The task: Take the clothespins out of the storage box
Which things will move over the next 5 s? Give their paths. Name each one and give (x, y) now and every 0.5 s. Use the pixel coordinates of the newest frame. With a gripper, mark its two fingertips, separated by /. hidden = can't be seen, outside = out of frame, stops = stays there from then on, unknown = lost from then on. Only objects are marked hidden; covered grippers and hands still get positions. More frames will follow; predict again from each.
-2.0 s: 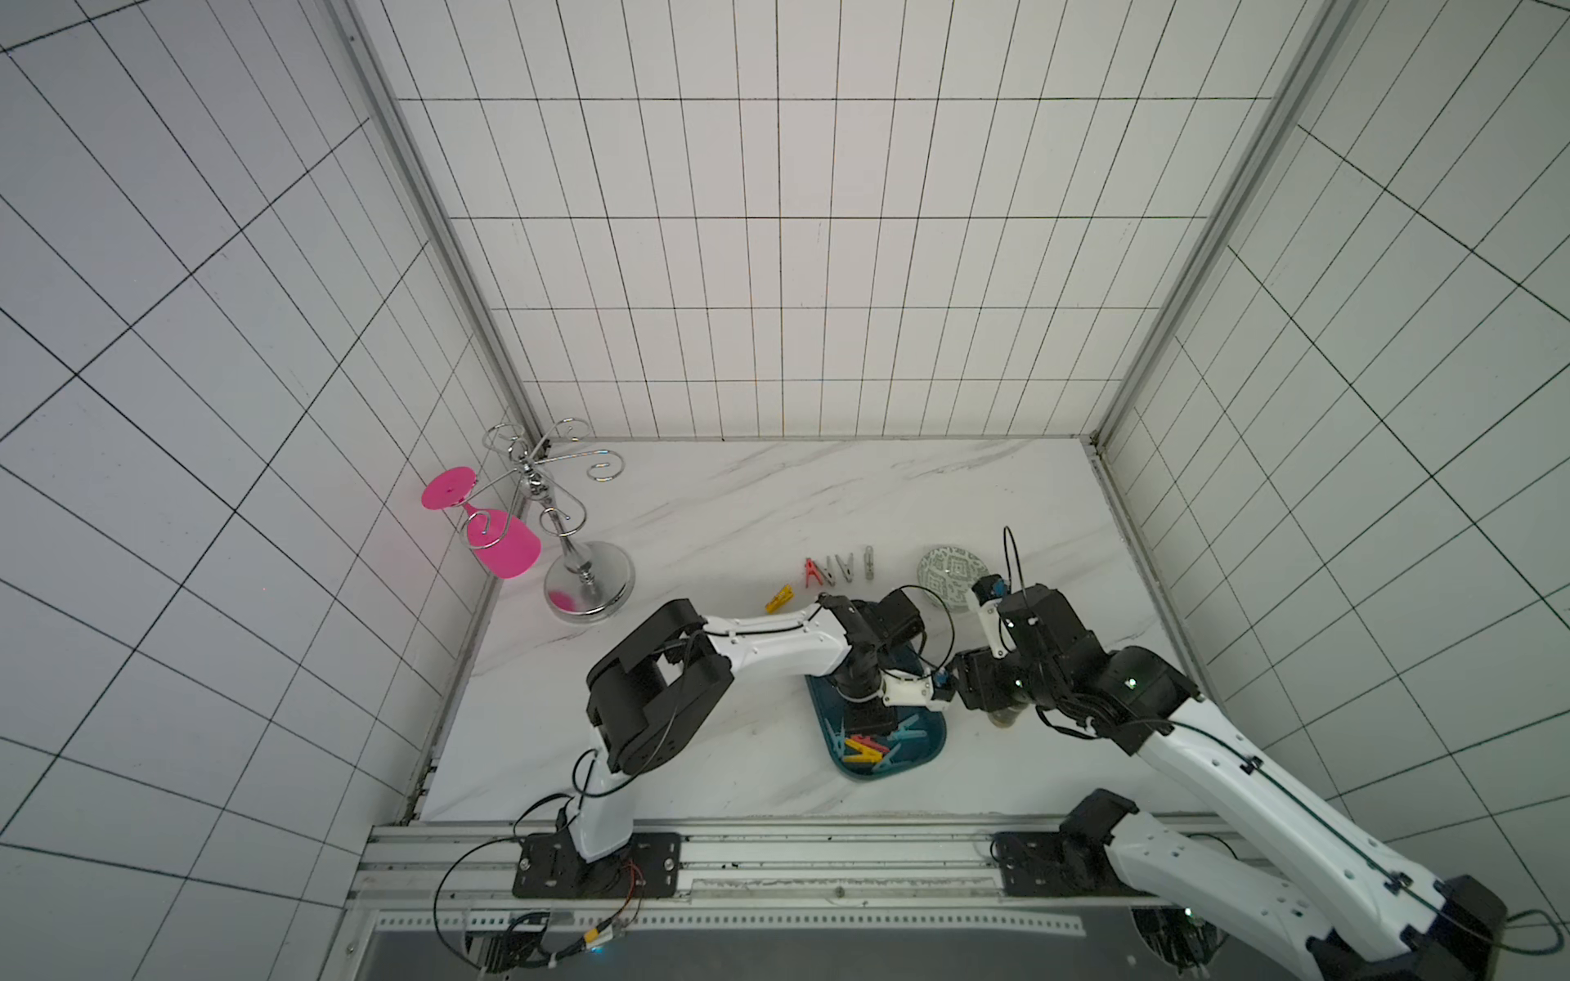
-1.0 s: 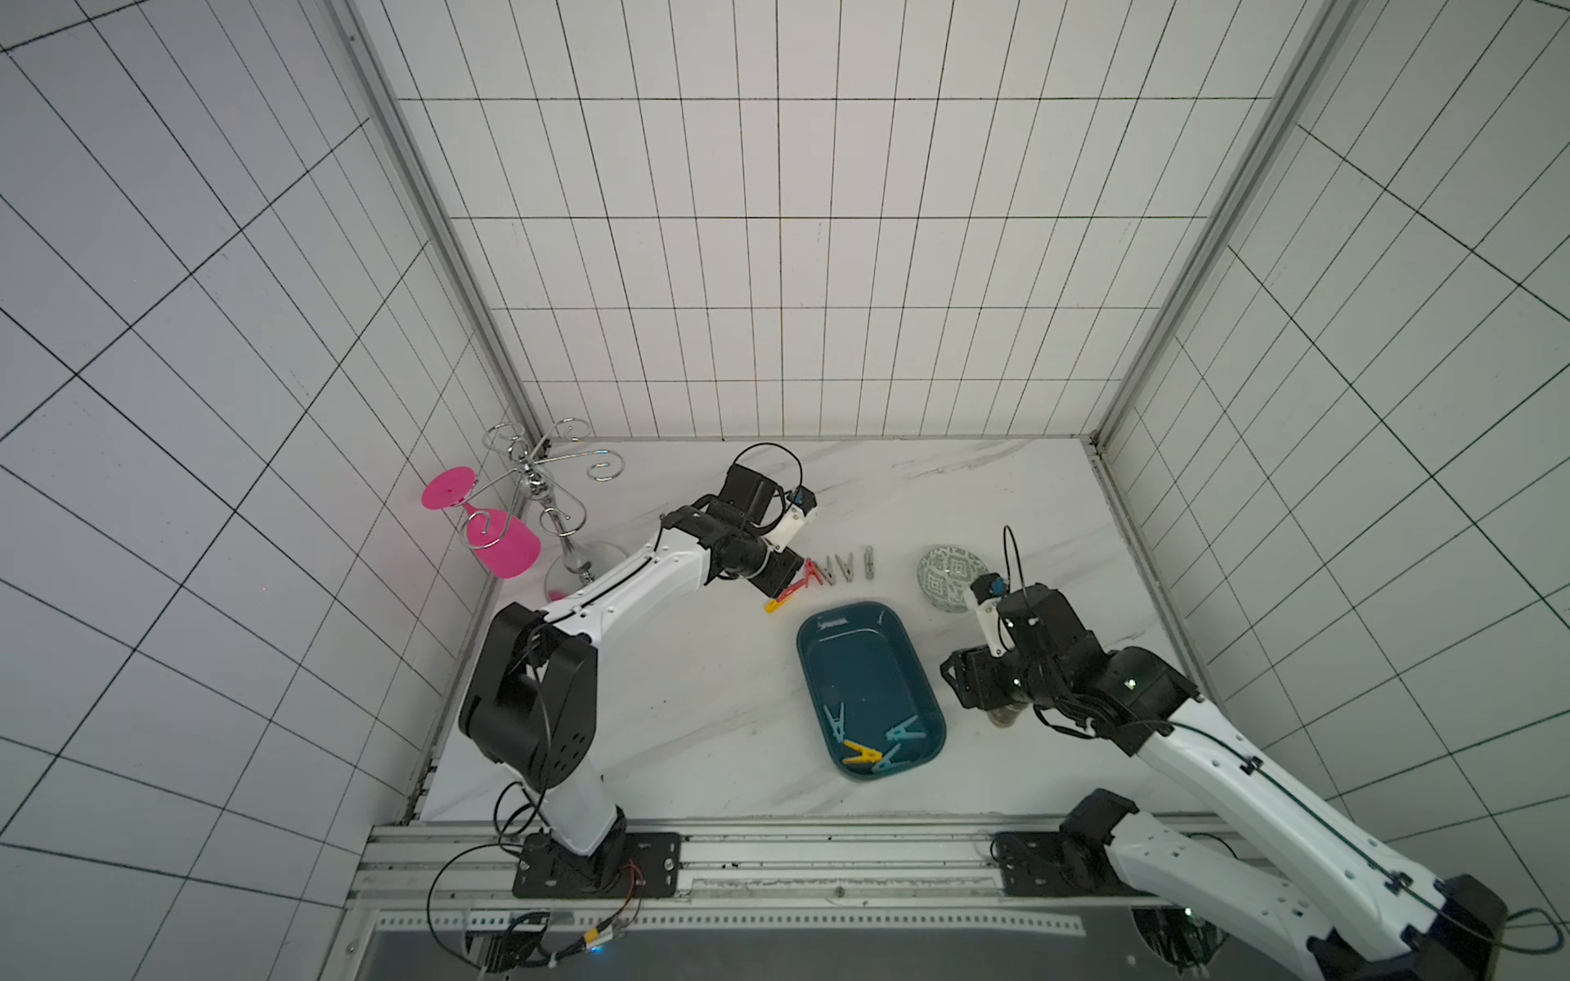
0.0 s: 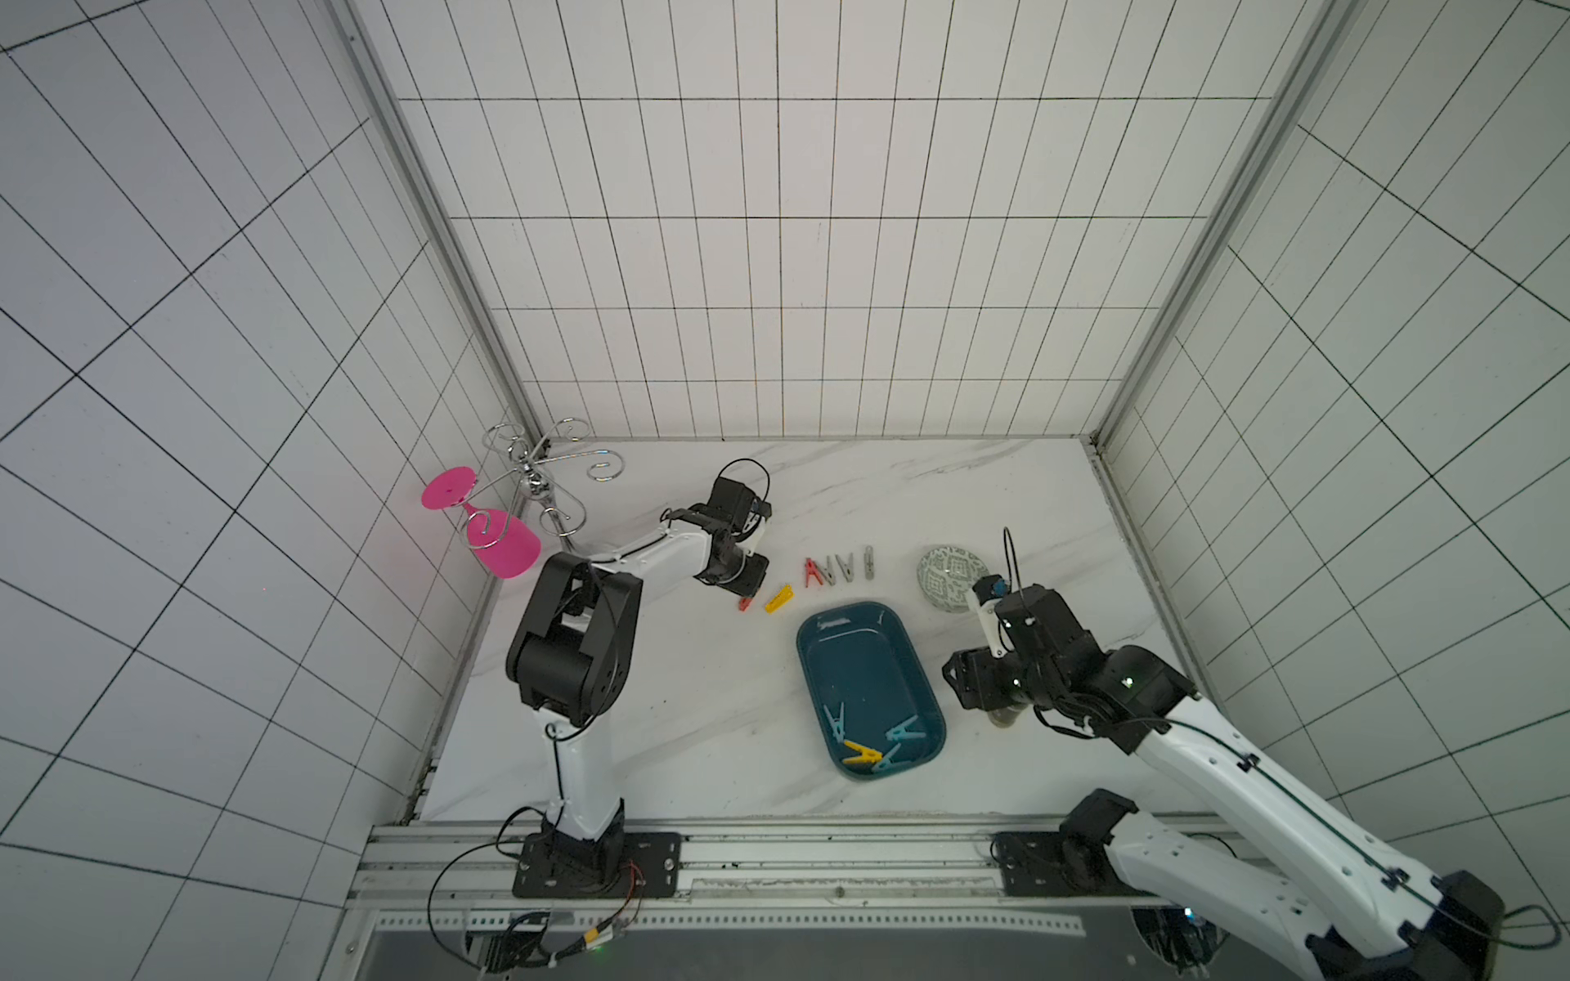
light blue clothespin: (905, 731) (905, 731) (905, 731) (905, 731) (905, 731) (905, 731) hidden (825, 619) (780, 574) stops
robot's left gripper: (745, 579)/(758, 585) (818, 578)/(833, 594) (878, 640)/(895, 661) (899, 683)/(917, 705) (896, 703)/(915, 726) (904, 719)/(910, 727) (894, 699)/(895, 701) (828, 588)/(830, 589) (784, 562)/(786, 563) (773, 564)/(785, 569) (785, 555)/(805, 563)

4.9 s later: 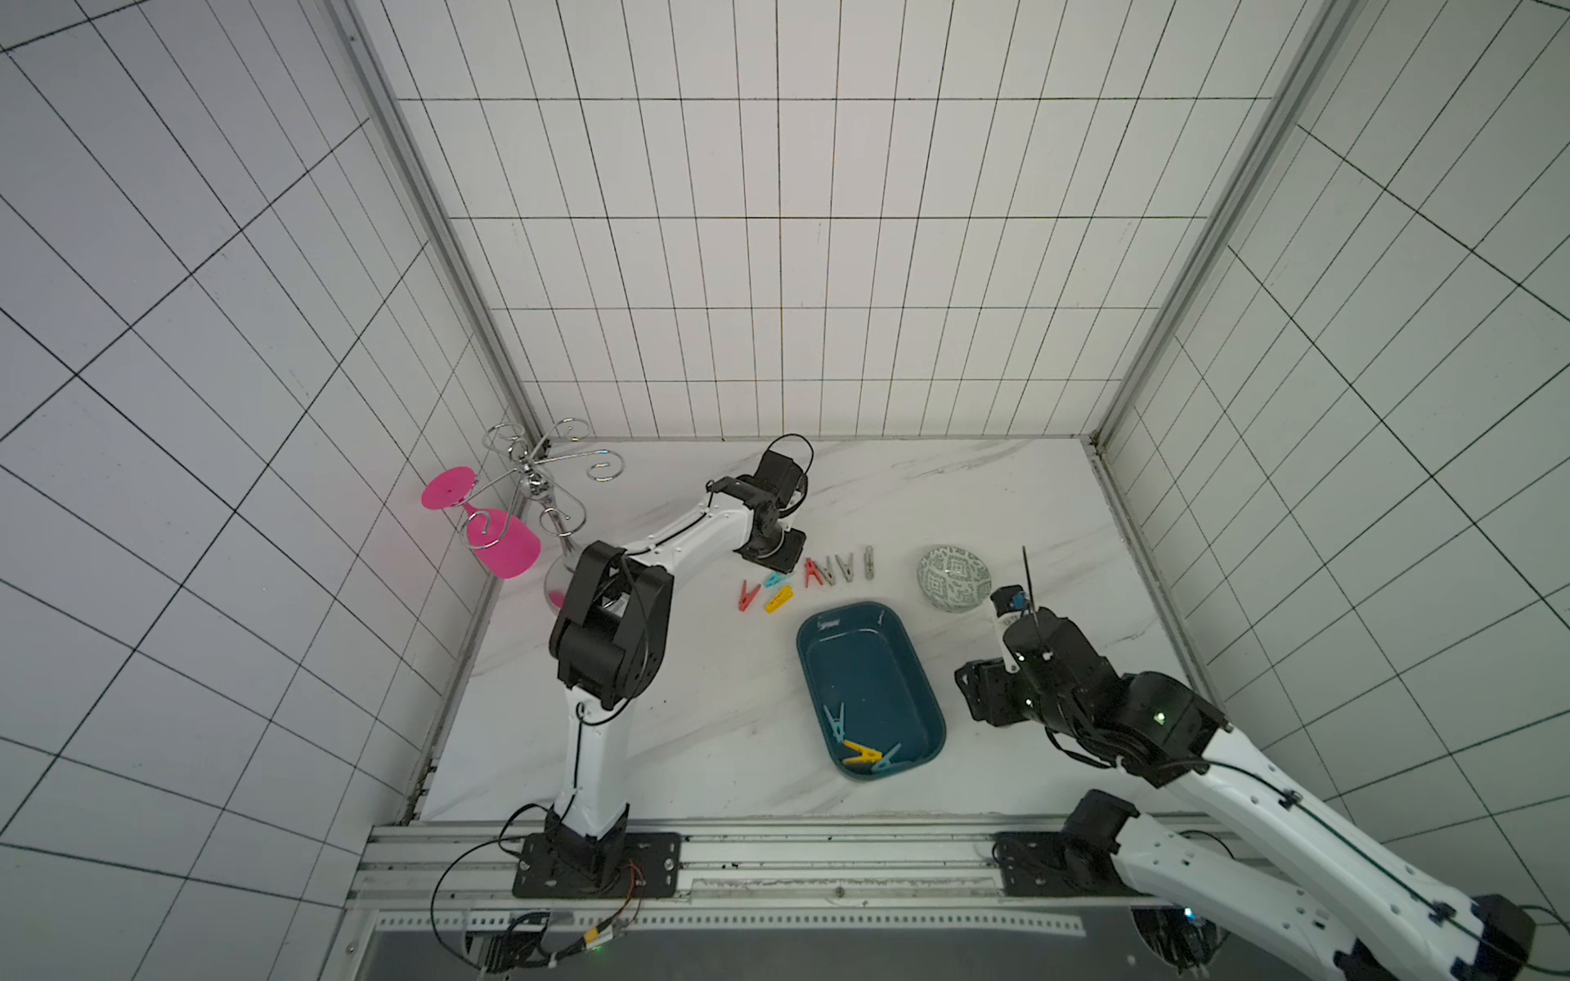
light blue clothespin: (836, 721) (836, 721) (836, 721) (836, 721) (834, 722) (838, 714) (823, 648) (767, 584) (754, 562) stops
robot's left gripper: (775, 556)/(793, 564) (819, 610)/(841, 620) (838, 665)/(861, 676) (848, 703)/(869, 714) (838, 709)/(857, 718) (848, 705)/(850, 705) (853, 635)/(854, 635) (762, 553)/(763, 553) (762, 543)/(763, 543) (758, 548)/(763, 549) (729, 538)/(768, 545)
robot's right gripper: (957, 676)/(1002, 668) (957, 677)/(1002, 668) (958, 677)/(1002, 668) (958, 677)/(1000, 669) (958, 678)/(1000, 669) (959, 677)/(999, 669) (958, 678)/(999, 669) (955, 680)/(996, 671) (950, 682)/(996, 672) (954, 649)/(1011, 646) (1005, 581)/(1064, 594)

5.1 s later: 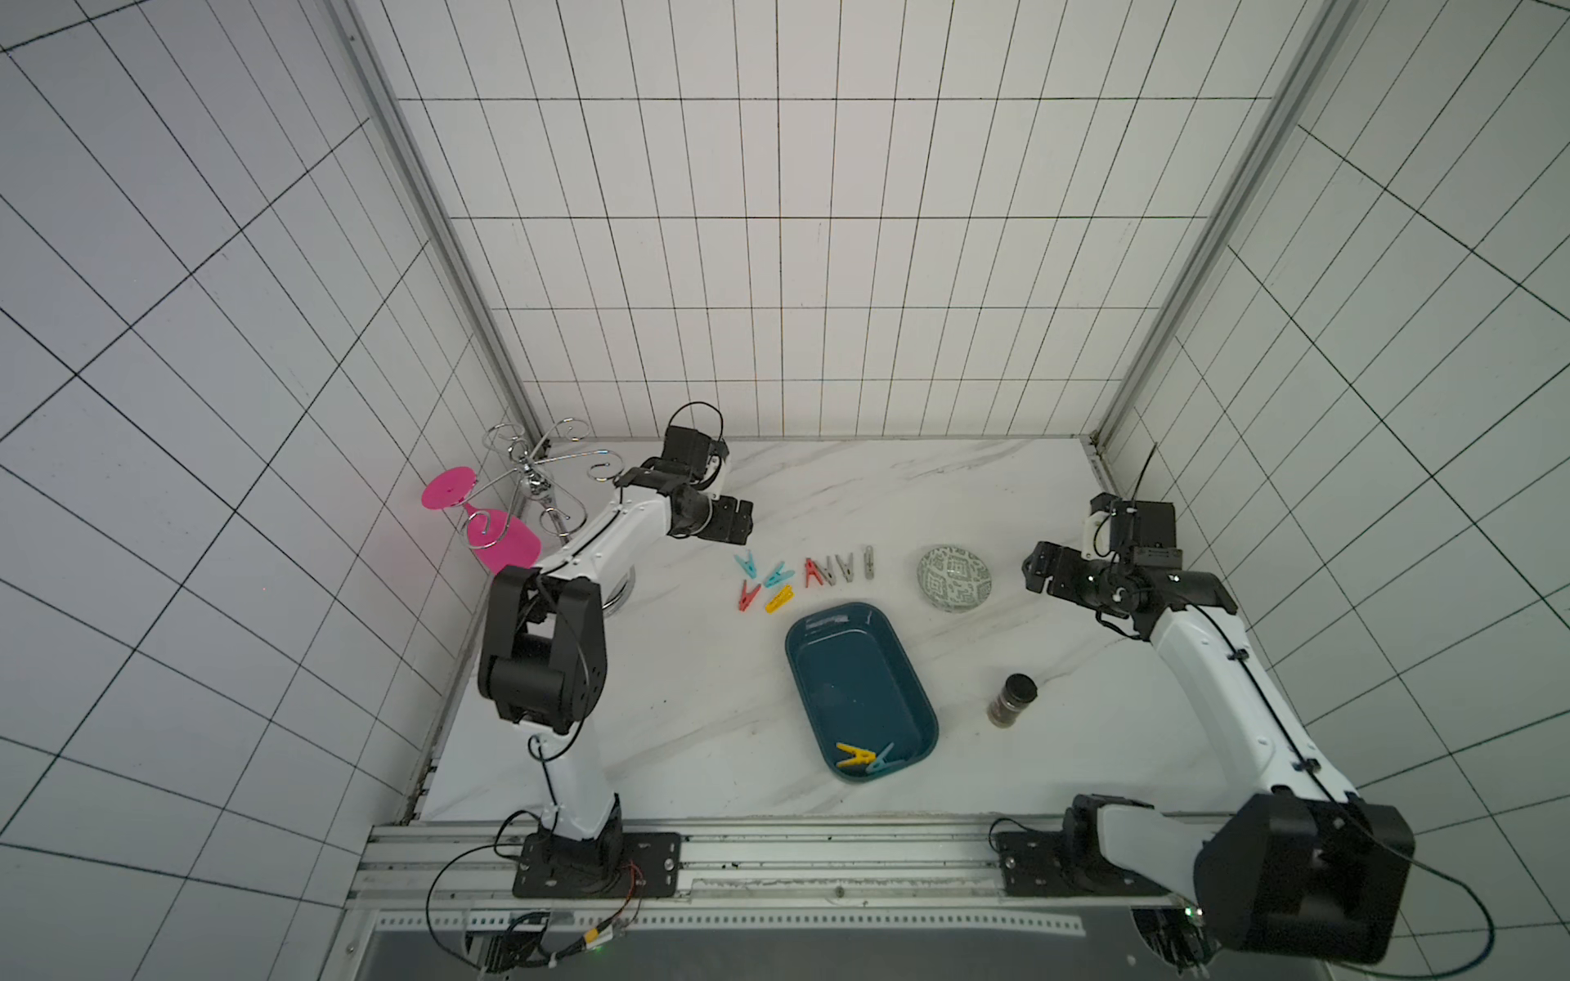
yellow clothespin: (856, 755) (856, 755) (856, 755) (856, 755) hidden hidden (871, 682) (874, 612) (884, 563) (899, 567) (903, 569)
robot's left gripper: (701, 522)/(751, 529) (681, 533)/(732, 547) (680, 523)/(731, 539) (694, 524)/(747, 541) (676, 528)/(734, 541) (673, 535)/(731, 547) (672, 538)/(730, 549) (672, 543)/(730, 554) (665, 544)/(725, 555) (649, 549)/(711, 559) (614, 560)/(676, 561)
robot's right gripper: (1025, 566)/(1084, 583) (976, 564)/(1015, 563) (892, 694)/(910, 667) (862, 751)/(874, 717) (844, 763)/(857, 731) (842, 743)/(845, 738) (862, 685)/(864, 683) (872, 583)/(874, 582) (885, 543)/(888, 543) (901, 556)/(906, 556) (909, 520)/(938, 522)

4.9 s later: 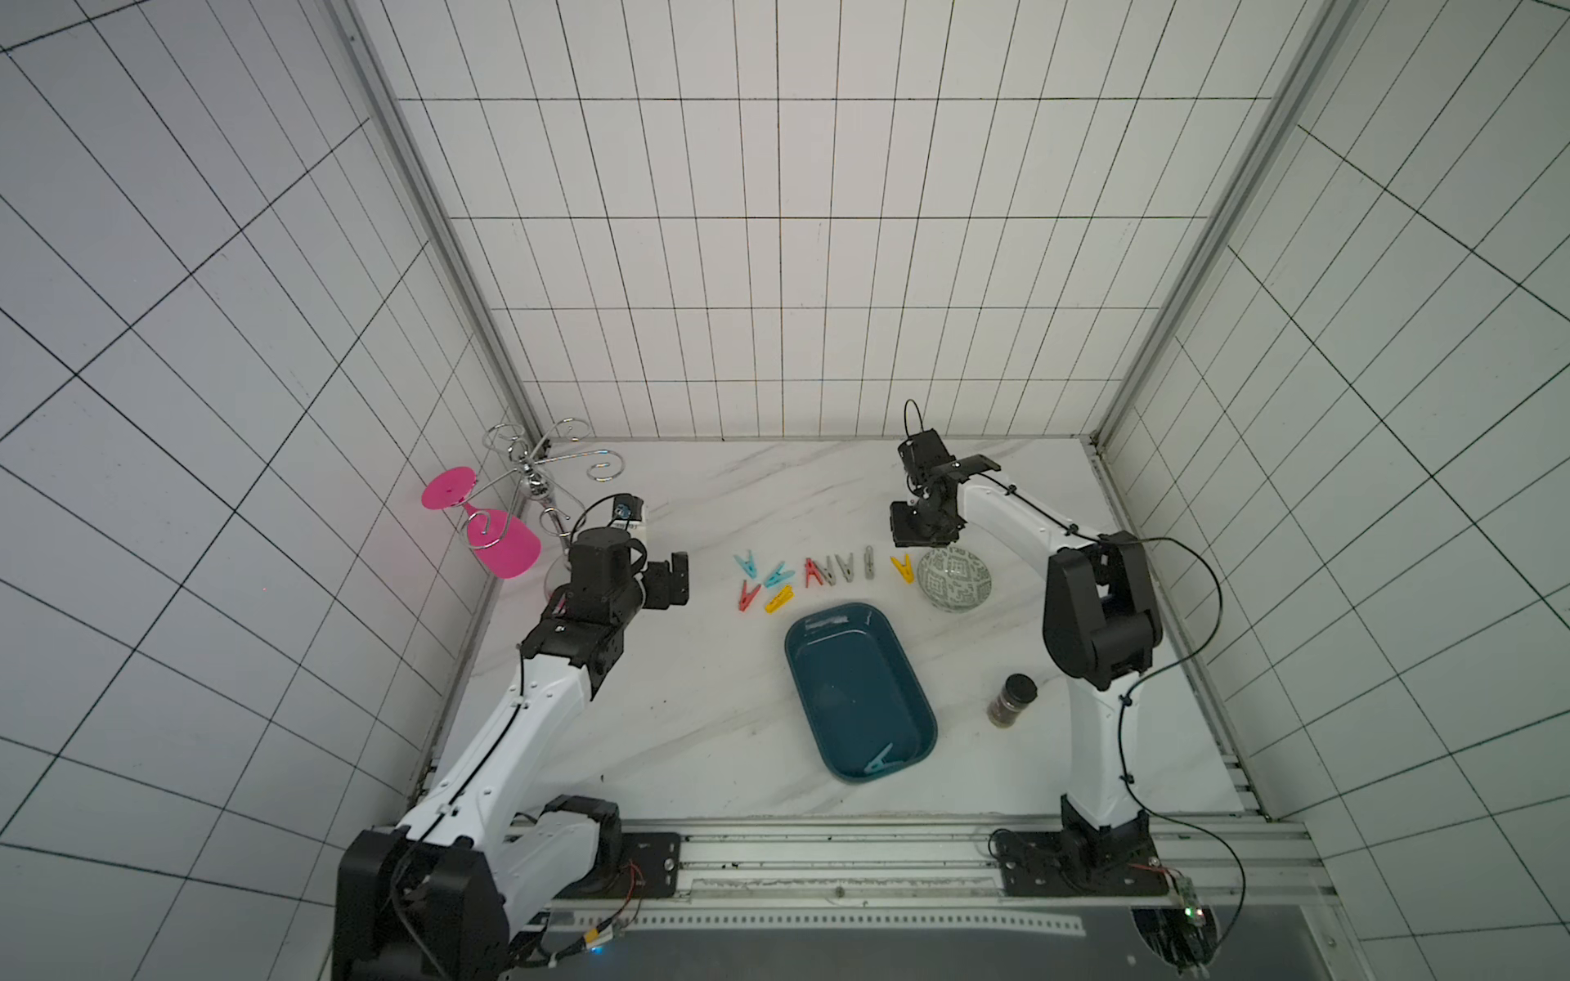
robot's right gripper: (900, 537)/(924, 537) (983, 492)/(1024, 498) (1032, 534)/(1084, 546) (1031, 537)/(1084, 546) (1033, 567)/(1083, 578) (1031, 562)/(1083, 568) (943, 591)/(994, 580) (897, 705)/(934, 658) (875, 737)/(880, 682) (878, 759)/(872, 717) (880, 759)/(874, 720)

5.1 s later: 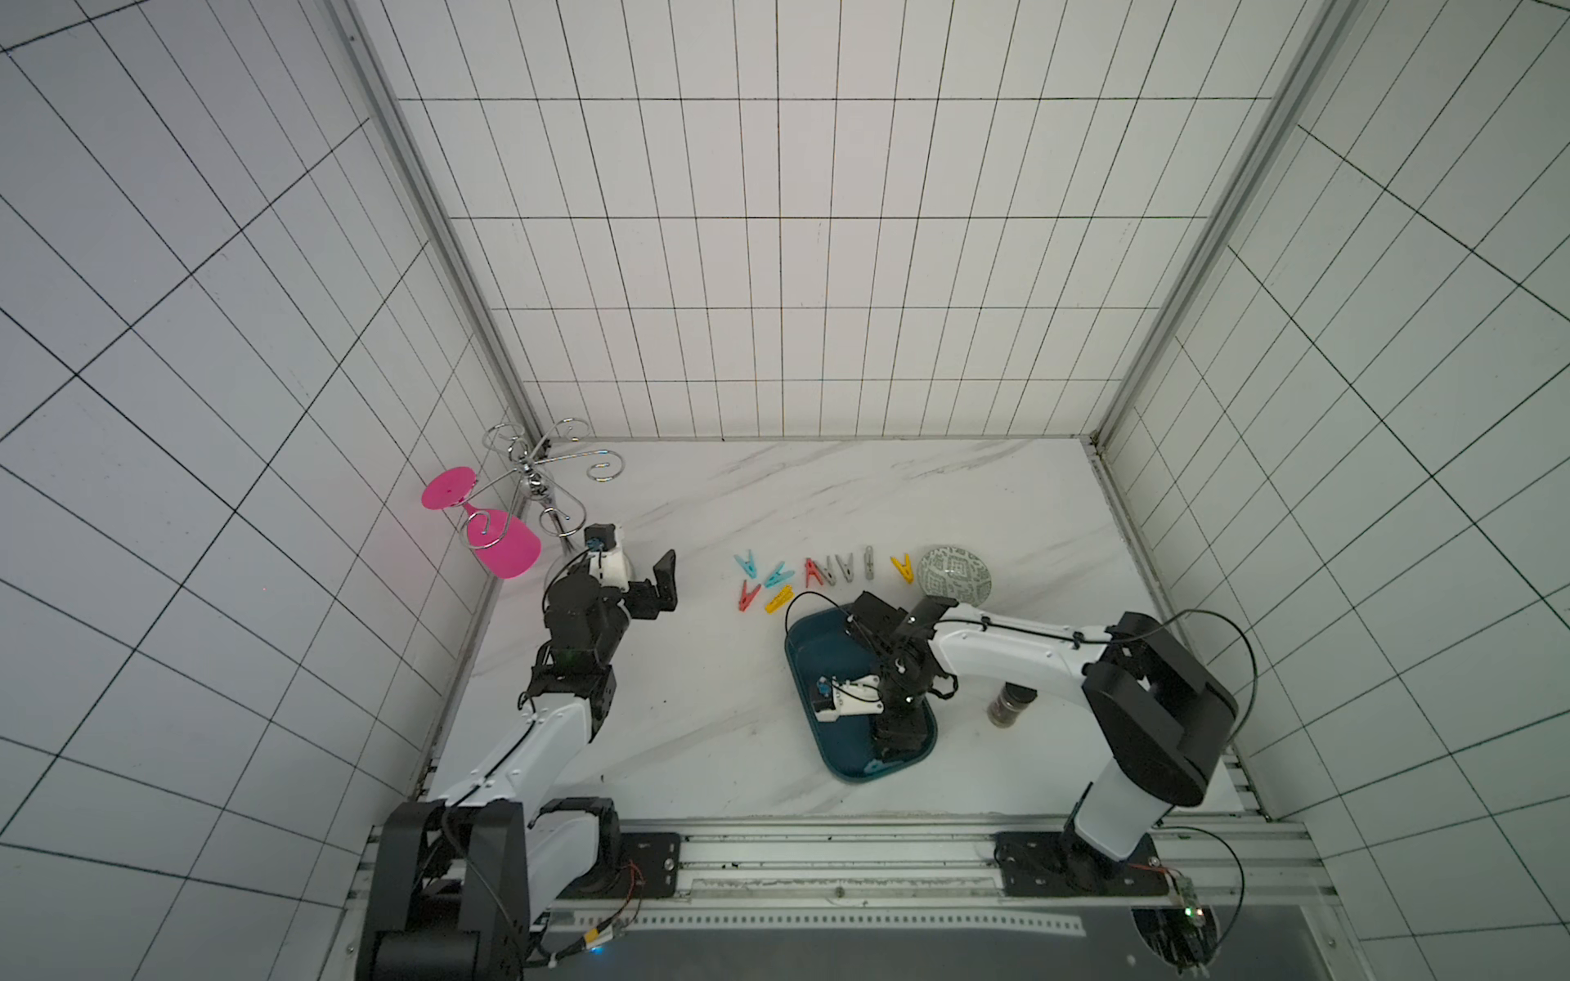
light blue clothespin: (881, 760) (878, 755) (876, 730) (871, 719) (871, 719) (867, 719) (856, 721) (861, 653) hidden hidden hidden
robot's left gripper: (612, 553)/(671, 554) (608, 555)/(668, 554) (606, 555)/(666, 553) (603, 558)/(663, 555) (601, 560)/(661, 555) (599, 567)/(659, 561) (599, 570)/(659, 564) stops
robot's right gripper: (880, 758)/(875, 721) (880, 751)/(878, 737) (883, 709)/(883, 706) (875, 697)/(877, 669) (876, 720)/(876, 693) (873, 721)/(873, 697) (874, 722)/(874, 716) (883, 658)/(884, 655) (888, 546)/(892, 545) (901, 533)/(905, 532) (897, 541)/(911, 539)

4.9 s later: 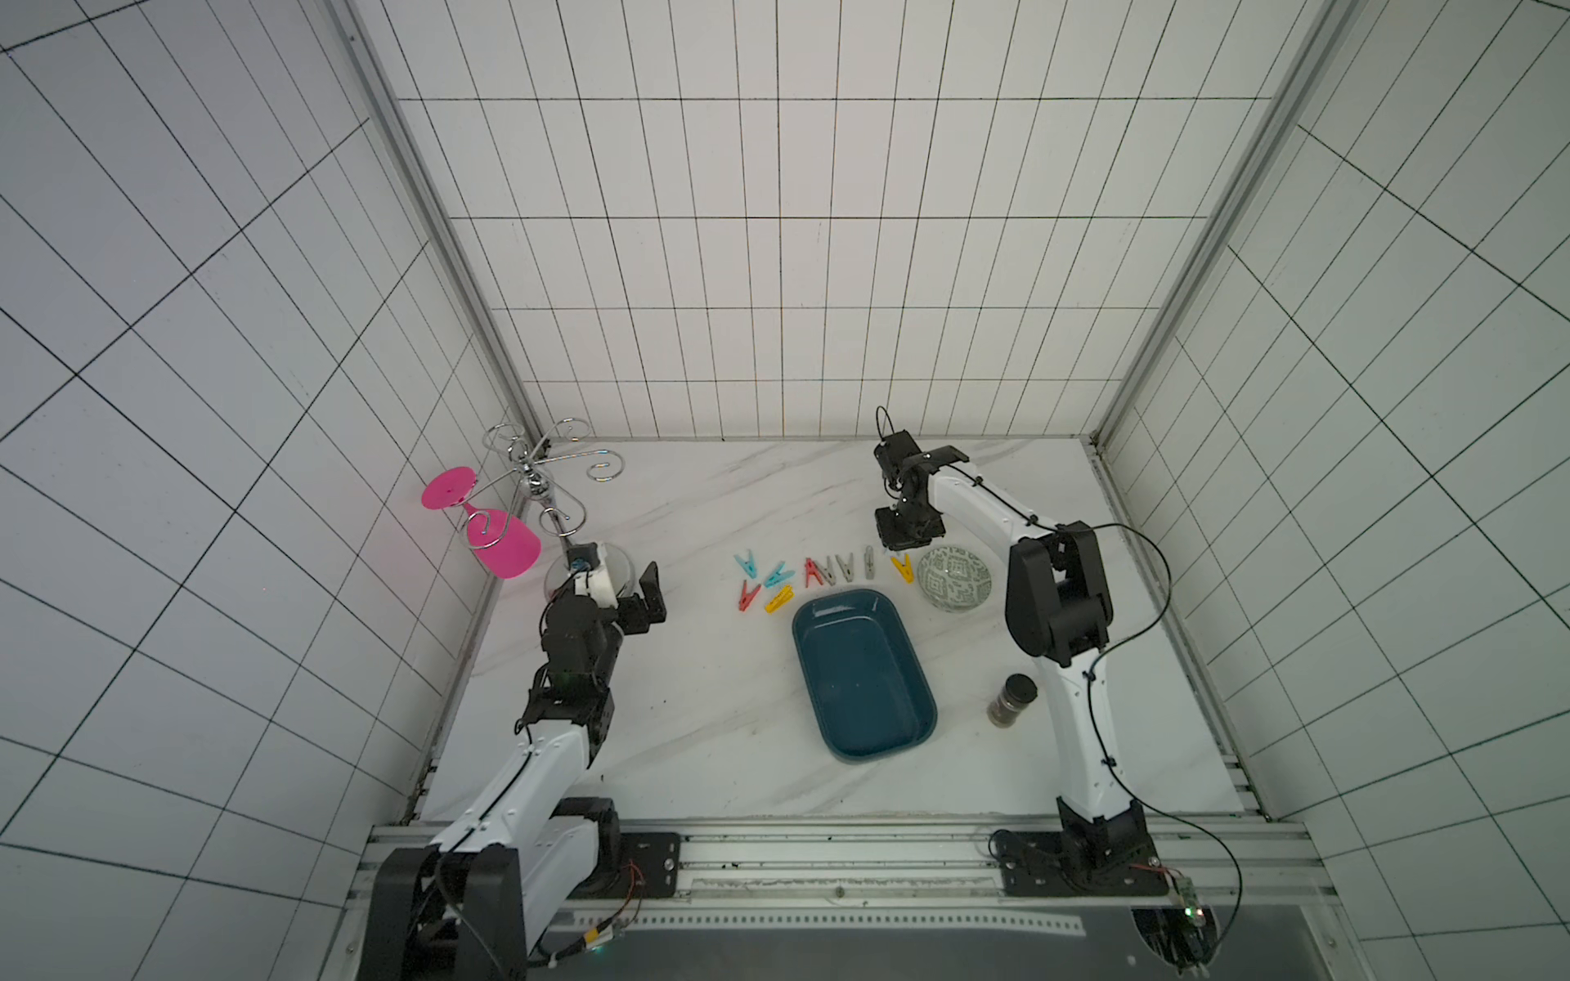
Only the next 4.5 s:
robot's right gripper: (899, 545)/(910, 543) (930, 495)/(964, 495) (996, 511)/(1056, 516) (1029, 549)/(1088, 560) (1040, 550)/(1097, 561) (1030, 561)/(1085, 567) (1022, 567)/(1076, 570) stops

